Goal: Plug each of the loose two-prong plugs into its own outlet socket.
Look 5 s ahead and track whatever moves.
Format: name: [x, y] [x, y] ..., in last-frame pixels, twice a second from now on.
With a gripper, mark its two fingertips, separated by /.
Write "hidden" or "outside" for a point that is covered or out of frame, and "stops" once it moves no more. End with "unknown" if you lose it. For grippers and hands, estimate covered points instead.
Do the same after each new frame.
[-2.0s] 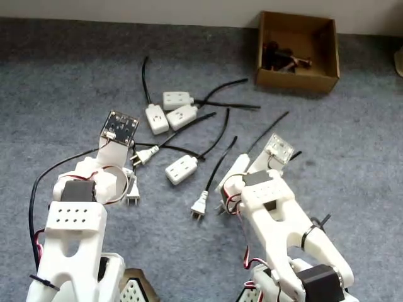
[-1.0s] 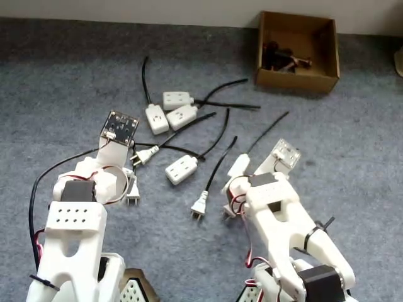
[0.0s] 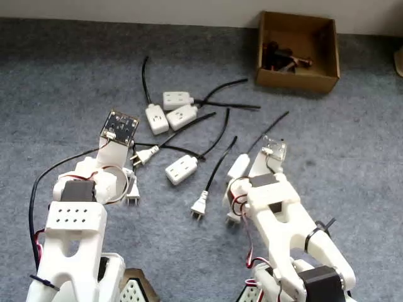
white two-prong plug: [235, 215] [252, 221] [256, 223] [258, 223] [260, 224] [260, 224] [262, 218] [260, 197] [246, 177] [250, 172] [254, 175]
right gripper: [234, 207]/[242, 210] [248, 214]/[257, 214] [251, 216]/[260, 215] [253, 216]/[262, 214] [254, 218]/[263, 214] [254, 218]/[263, 215] [256, 212]/[264, 209] [254, 191]/[263, 188] [239, 171]/[248, 168] [243, 165]/[252, 161] [247, 167]/[256, 163]

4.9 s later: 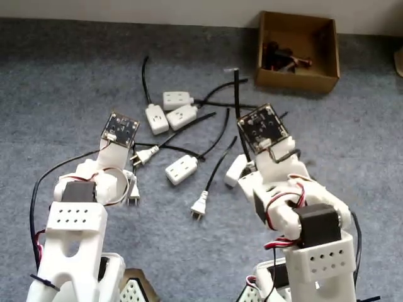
white two-prong plug: [255, 176] [248, 172] [240, 167] [228, 160] [222, 155] [215, 144] [202, 146] [195, 149] stops
left gripper: [110, 194]/[115, 195] [113, 191]/[118, 193] [128, 182]/[133, 184] [139, 173]/[143, 174] [142, 161]/[146, 163] [172, 166]/[175, 168] [190, 172]/[193, 175] [195, 174]/[198, 177] [194, 173]/[197, 176] [192, 171]/[195, 173] [191, 169]/[194, 171]
right gripper: [248, 167]/[257, 164] [241, 164]/[250, 160] [234, 160]/[242, 157] [222, 152]/[231, 149] [216, 147]/[225, 144] [209, 136]/[218, 133] [195, 139]/[204, 135] [188, 142]/[197, 137] stops

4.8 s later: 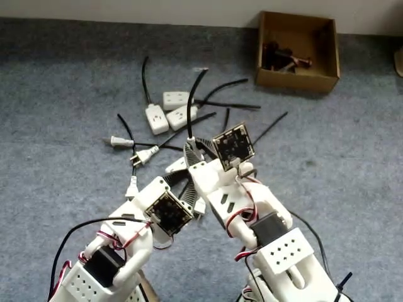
white two-prong plug: [195, 150] [195, 149] [195, 149] [194, 149] [191, 149] [188, 147] [184, 146] [195, 143] [214, 139] [232, 136] [247, 133]
left gripper: [191, 169]/[194, 172] [190, 167]/[193, 170] [189, 166]/[193, 168] [187, 163]/[191, 165] [183, 157]/[187, 159] [177, 150]/[181, 153] [173, 147]/[176, 149] [174, 146]/[178, 148] [154, 146]/[157, 147] [133, 145]/[137, 146] [112, 145]/[116, 146]
right gripper: [187, 142]/[196, 138] [188, 142]/[197, 138] [188, 141]/[198, 137] [188, 141]/[198, 137] [187, 143]/[198, 139] [187, 144]/[198, 141] [186, 151]/[195, 147] [196, 148]/[205, 144] [214, 144]/[223, 141] [232, 141]/[241, 138] [244, 137]/[252, 135]

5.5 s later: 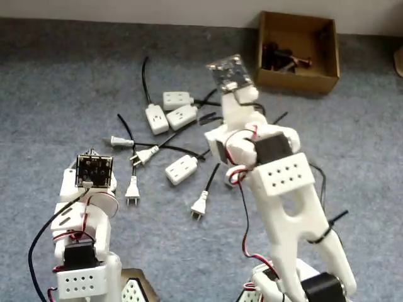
left gripper: [89, 149]/[93, 149] [85, 153]/[89, 153] [83, 155]/[87, 155] stops
right gripper: [230, 133]/[239, 129] [197, 143]/[206, 139] [177, 150]/[185, 145] [174, 151]/[182, 146] [173, 155]/[181, 149] [173, 159]/[181, 154] [173, 161]/[181, 156] [174, 163]/[182, 158] [174, 164]/[182, 158] [176, 170]/[184, 164] [176, 172]/[184, 166]

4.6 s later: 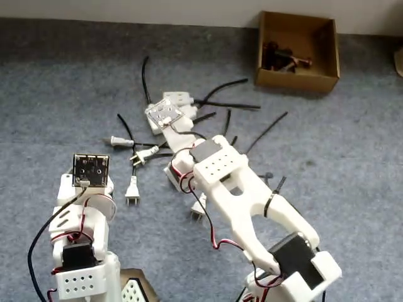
right gripper: [176, 171]/[184, 165] [176, 172]/[184, 167] [176, 173]/[184, 167] [176, 173]/[184, 167] [176, 173]/[184, 167] [174, 174]/[183, 168] [172, 171]/[185, 162] [169, 166]/[185, 155] [164, 157]/[180, 145] [160, 147]/[176, 135] [159, 132]/[176, 119]

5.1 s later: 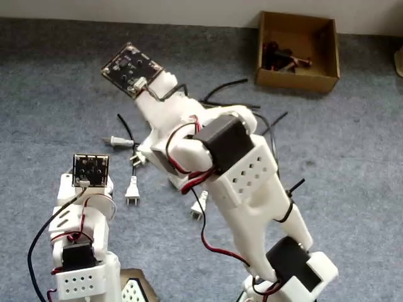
left gripper: [83, 155]/[87, 155] [83, 155]/[87, 155] [99, 159]/[106, 160] [115, 162]/[124, 166] [132, 166]/[146, 176] [151, 171]/[173, 195] [157, 174]/[183, 200] [160, 176]/[188, 202] [161, 177]/[191, 202] [158, 175]/[188, 200] [157, 174]/[188, 199]
right gripper: [159, 129]/[176, 116] [254, 116]/[274, 110] [264, 133]/[282, 129] [274, 150]/[290, 148] [283, 159]/[298, 159] [291, 158]/[306, 159] [294, 159]/[309, 161] [296, 161]/[311, 162] [295, 163]/[310, 164] [288, 165]/[303, 166] [285, 166]/[300, 166]

